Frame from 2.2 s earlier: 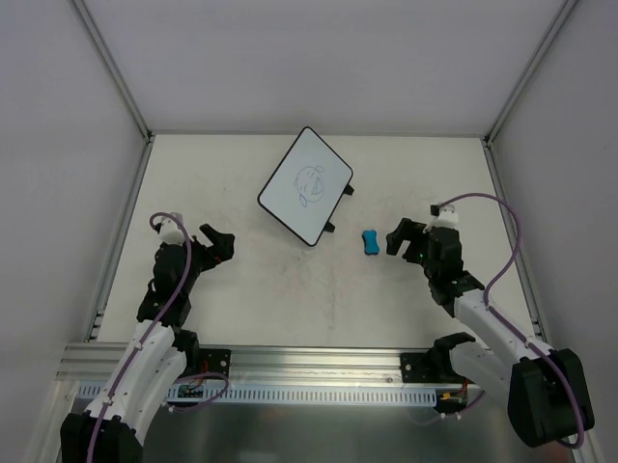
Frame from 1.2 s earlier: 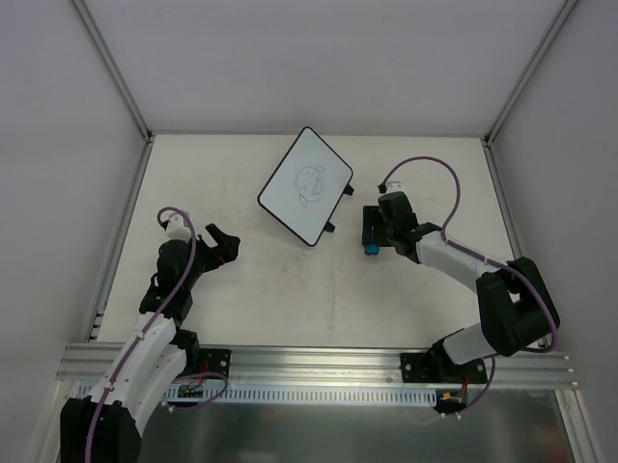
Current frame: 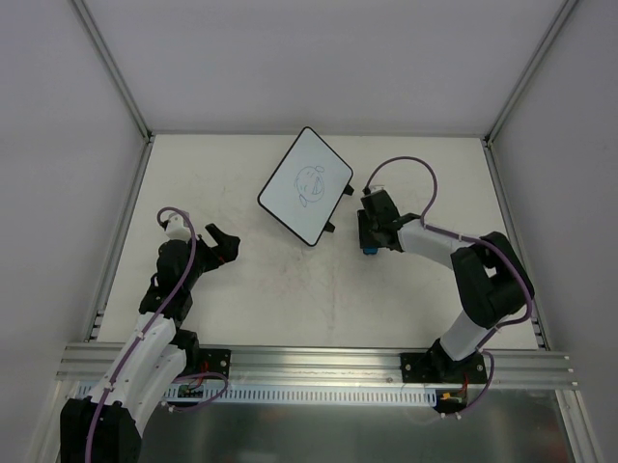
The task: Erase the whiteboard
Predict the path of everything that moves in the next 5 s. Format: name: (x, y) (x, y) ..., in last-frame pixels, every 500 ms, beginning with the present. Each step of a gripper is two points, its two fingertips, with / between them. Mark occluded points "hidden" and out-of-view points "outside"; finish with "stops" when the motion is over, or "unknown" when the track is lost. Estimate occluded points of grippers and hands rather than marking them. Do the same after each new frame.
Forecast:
blue eraser: (369, 242) (368, 241) (366, 233) (352, 201) (325, 163) (312, 150) (309, 146) (311, 147) (311, 147) (309, 149) (308, 152)
robot's left gripper: (213, 247)/(238, 238) (212, 247)/(238, 238) (213, 243)/(238, 235) (226, 230)/(248, 221) (235, 205)/(255, 198) (243, 196)/(262, 190) (249, 195)/(267, 190) (262, 193)/(275, 191) (268, 195)/(275, 194) (273, 195)/(275, 194) (277, 193)/(277, 193)
robot's right gripper: (363, 241)/(374, 240) (364, 240)/(372, 239) (365, 238)/(372, 237) (352, 195)/(360, 194) (318, 163)/(326, 163) (312, 146)/(319, 147) (307, 145)/(314, 145) (311, 146)/(317, 147) (309, 144)/(315, 145) (309, 146)/(315, 147) (306, 149)/(312, 151)

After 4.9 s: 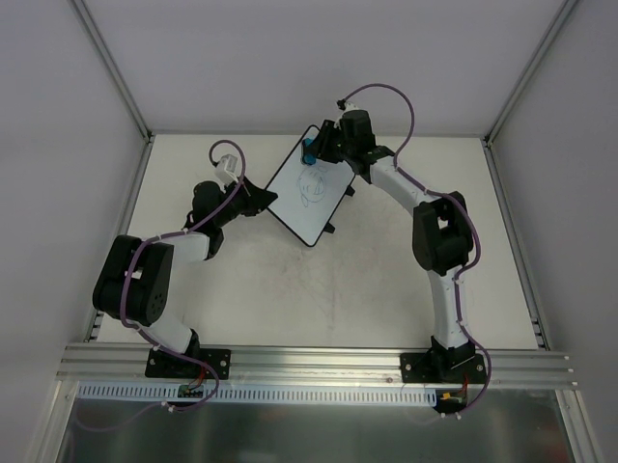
blue eraser: (308, 151) (307, 152) (307, 154) (326, 160) (335, 165) (316, 164) (289, 168) (296, 171) (330, 177) (340, 182) (320, 180)
robot's right gripper: (307, 149)/(313, 150) (305, 150)/(311, 152) (306, 152)/(312, 153) (328, 158)/(333, 161) (337, 164)/(342, 167) (315, 160)/(320, 162) (281, 170)/(287, 168) (294, 168)/(300, 168) (334, 176)/(339, 178) (339, 180)/(345, 182) (316, 180)/(322, 180)

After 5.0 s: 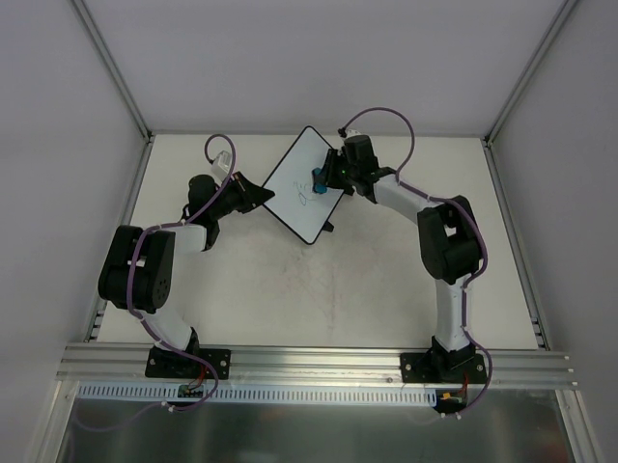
blue eraser: (320, 180) (291, 186) (286, 187) (307, 191) (332, 195) (329, 195) (299, 195) (287, 204) (301, 219) (369, 230) (390, 251)
robot's right gripper: (316, 180)/(322, 180) (287, 187)/(293, 185) (284, 188)/(290, 186) (306, 188)/(312, 188) (330, 193)/(336, 196) (325, 194)/(331, 195) (296, 196)/(302, 195) (281, 203)/(287, 201) (295, 217)/(302, 214) (370, 230)/(377, 230) (387, 251)/(395, 251)

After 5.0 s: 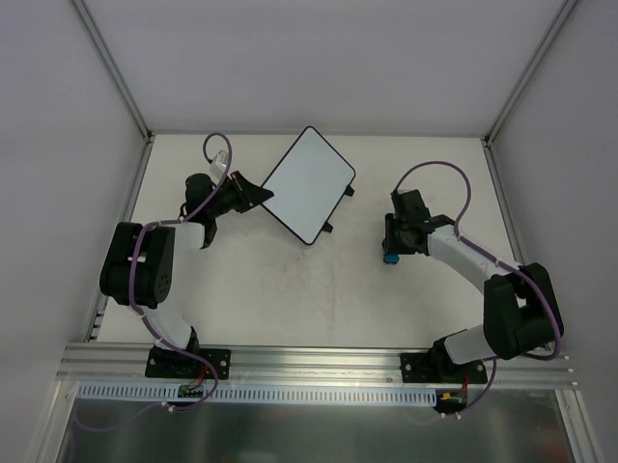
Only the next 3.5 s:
robot's left gripper: (272, 193)/(273, 192) (270, 194)/(273, 192) (267, 197)/(274, 193) (262, 198)/(276, 191) (249, 193)/(268, 188) (233, 225)/(254, 217) (210, 245)/(235, 237) (205, 254)/(231, 245)
robot's right gripper: (387, 249)/(394, 249) (387, 256)/(395, 257) (377, 257)/(407, 257) (377, 257)/(407, 258) (379, 255)/(410, 256) (392, 247)/(423, 249) (392, 244)/(422, 247) (384, 251)/(413, 252)

